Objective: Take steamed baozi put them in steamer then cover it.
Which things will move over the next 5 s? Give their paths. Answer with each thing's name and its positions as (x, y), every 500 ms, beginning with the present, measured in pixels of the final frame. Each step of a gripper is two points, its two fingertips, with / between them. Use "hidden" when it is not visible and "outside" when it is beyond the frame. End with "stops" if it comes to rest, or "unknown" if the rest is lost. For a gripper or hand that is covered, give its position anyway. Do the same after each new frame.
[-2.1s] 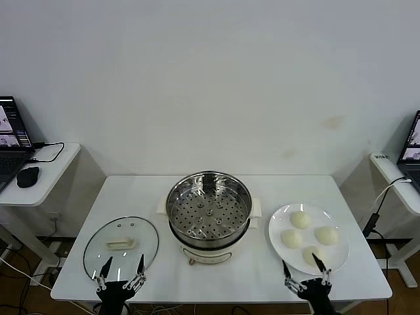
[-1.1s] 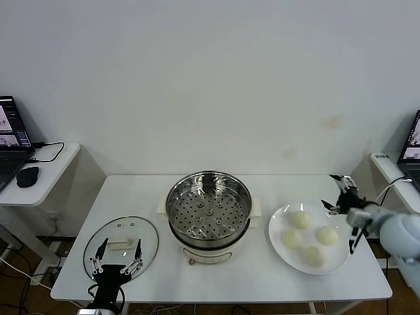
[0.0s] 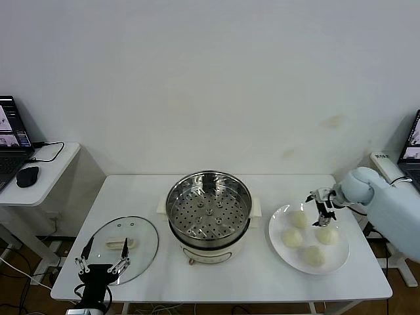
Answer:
white baozi: (301, 219) (301, 219) (301, 218) (302, 216) (283, 204) (250, 185) (222, 172) (211, 186) (208, 191) stops
robot's left gripper: (93, 223)/(126, 224) (92, 223)/(126, 224) (92, 224)/(126, 225) (92, 224)/(126, 225) (93, 220)/(127, 221) (88, 218)/(122, 218) (81, 217)/(116, 217) (79, 215)/(115, 215) (79, 215)/(115, 214) (80, 210)/(117, 210) (84, 207)/(120, 208)
robot's right gripper: (304, 197)/(311, 219) (301, 201)/(308, 223) (299, 203)/(305, 222) (301, 202)/(306, 217) (296, 168)/(301, 184) (241, 147)/(250, 164) (209, 168)/(223, 180) (202, 181)/(217, 188) (199, 182)/(220, 190) (225, 161)/(244, 179) (285, 179)/(299, 204)

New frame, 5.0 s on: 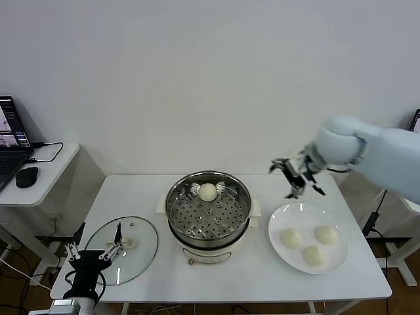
white baozi: (291, 238) (291, 238) (291, 238) (291, 238) (291, 237) (275, 213) (255, 183) (218, 182) (193, 200) (187, 207) (187, 207)
robot's left gripper: (84, 207)/(120, 208) (84, 208)/(119, 209) (80, 210)/(117, 210) (80, 210)/(116, 210) (79, 210)/(116, 211) (83, 208)/(119, 209) (84, 205)/(120, 206) (79, 204)/(115, 204) (74, 203)/(111, 203) stops
robot's right gripper: (285, 179)/(299, 204) (302, 211)/(312, 237) (298, 218)/(306, 242) (292, 220)/(299, 243) (291, 222)/(295, 239) (295, 195)/(298, 212) (256, 157)/(259, 176) (209, 174)/(212, 193) (191, 191)/(193, 209) (188, 195)/(190, 213) (201, 175)/(204, 200)

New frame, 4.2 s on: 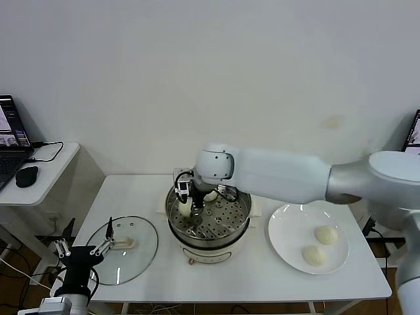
white baozi: (314, 256) (314, 256) (314, 256) (314, 256) (314, 256) (314, 256) (314, 256) (314, 253) (311, 230) (285, 185) (233, 188)
robot's left gripper: (73, 203)/(111, 203) (73, 203)/(111, 202) (78, 202)/(115, 202) (83, 207)/(118, 207) (86, 211)/(121, 211) (82, 212)/(117, 213) (81, 213)/(117, 213) (81, 213)/(116, 213) (79, 211)/(115, 211) (78, 209)/(115, 210) (71, 209)/(108, 209)
robot's right gripper: (189, 194)/(191, 212) (188, 191)/(190, 212) (222, 170)/(227, 195) (292, 189)/(299, 216) (326, 224)/(338, 253) (318, 235)/(329, 262) (313, 237)/(322, 263) (314, 240)/(319, 259) (312, 211)/(317, 229) (275, 162)/(279, 181) (218, 178)/(229, 195)

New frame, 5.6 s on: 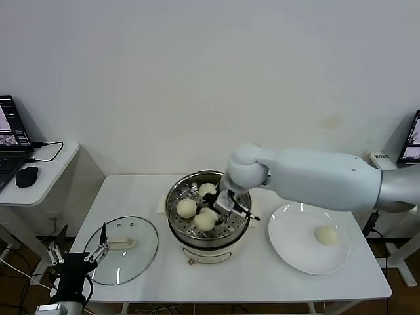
white baozi: (327, 235) (327, 235) (327, 235) (327, 235) (327, 235) (327, 235) (327, 235) (327, 235) (326, 230) (314, 198) (265, 192)
robot's left gripper: (66, 210)/(104, 209) (66, 210)/(104, 208) (66, 205)/(105, 204) (76, 203)/(113, 203) (82, 204)/(118, 205) (79, 206)/(115, 206) (77, 206)/(113, 207) (77, 207)/(114, 207) (76, 207)/(113, 207) (80, 204)/(117, 205) (78, 204)/(115, 204)
robot's right gripper: (198, 214)/(216, 224) (198, 220)/(221, 228) (209, 192)/(233, 207) (277, 179)/(292, 204) (329, 205)/(339, 231) (337, 218)/(345, 243) (329, 215)/(335, 239) (327, 218)/(331, 237) (328, 215)/(331, 230) (310, 177)/(312, 193) (253, 164)/(254, 182)

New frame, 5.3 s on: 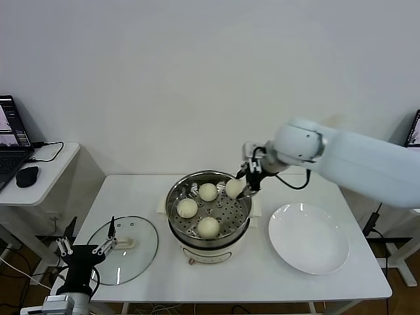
white baozi: (236, 188) (229, 202) (231, 207) stops
robot's left gripper: (76, 202)/(113, 202) (75, 203)/(113, 203) (76, 203)/(113, 203) (76, 203)/(113, 203) (82, 202)/(118, 203) (89, 204)/(124, 207) (88, 207)/(118, 219) (98, 223)/(108, 240) (115, 221)/(118, 238) (116, 215)/(119, 231) (116, 208)/(119, 224)
robot's right gripper: (235, 176)/(236, 194) (230, 189)/(231, 206) (232, 189)/(233, 209) (228, 172)/(228, 197) (237, 153)/(227, 179) (272, 138)/(248, 157) (327, 183)/(298, 190) (350, 206)/(320, 208) (355, 215)/(324, 214) (354, 218)/(323, 218) (350, 220)/(320, 220)

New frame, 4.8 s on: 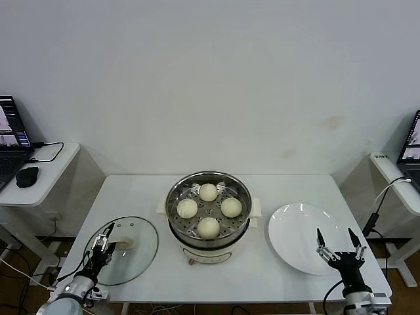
glass lid with cream handle: (121, 250) (121, 250) (120, 249) (113, 245) (116, 231) (136, 213) (156, 196) (184, 193) (203, 197) (208, 202) (209, 205)
robot's left gripper: (116, 210)/(119, 227) (116, 205)/(121, 222) (117, 207)/(121, 217) (115, 210)/(115, 212) (90, 192)/(91, 193) (104, 157)/(106, 159) (151, 151)/(151, 153) (186, 152)/(187, 154) (202, 153)/(202, 155) (206, 162)/(207, 164) (209, 165)/(209, 166)
robot's right gripper: (352, 219)/(321, 219) (348, 221)/(318, 221) (345, 222)/(316, 222) (346, 220)/(316, 220) (346, 219)/(316, 220) (340, 221)/(310, 222) (333, 221)/(303, 223) (330, 222)/(300, 225) (328, 223)/(298, 226) (324, 223)/(295, 227) (323, 223)/(294, 227)

